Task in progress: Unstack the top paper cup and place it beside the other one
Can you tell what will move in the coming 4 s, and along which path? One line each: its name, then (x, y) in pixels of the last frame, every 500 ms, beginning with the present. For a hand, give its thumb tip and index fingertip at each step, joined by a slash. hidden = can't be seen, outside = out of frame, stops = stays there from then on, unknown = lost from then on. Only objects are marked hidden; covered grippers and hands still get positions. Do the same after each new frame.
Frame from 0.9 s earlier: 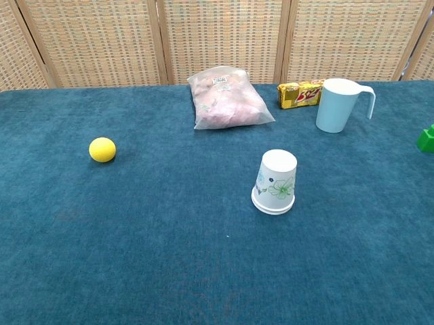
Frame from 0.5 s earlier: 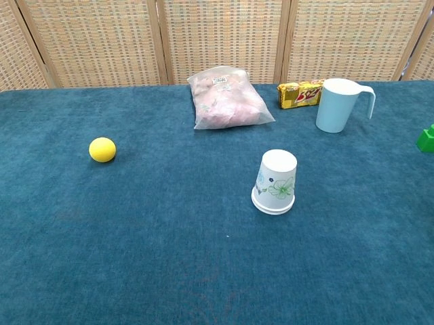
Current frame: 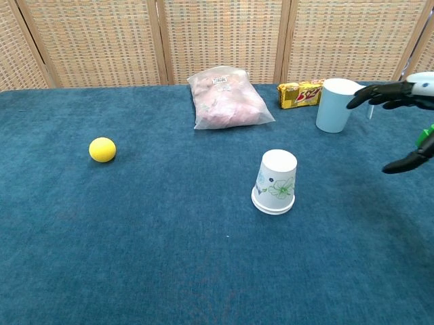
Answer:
white paper cup with green flower: (275, 181) (275, 181) (275, 181) (275, 181) (275, 181) (272, 170) (307, 124) (350, 132) (359, 170)
five-fingered robot hand: (383, 170)/(347, 107) (324, 183)/(300, 136) (301, 185)/(282, 143) (291, 180)/(277, 148) (286, 177)/(277, 152) (282, 165)/(275, 139) (324, 118)/(313, 91) (369, 125)/(357, 100) (381, 161)/(364, 112)

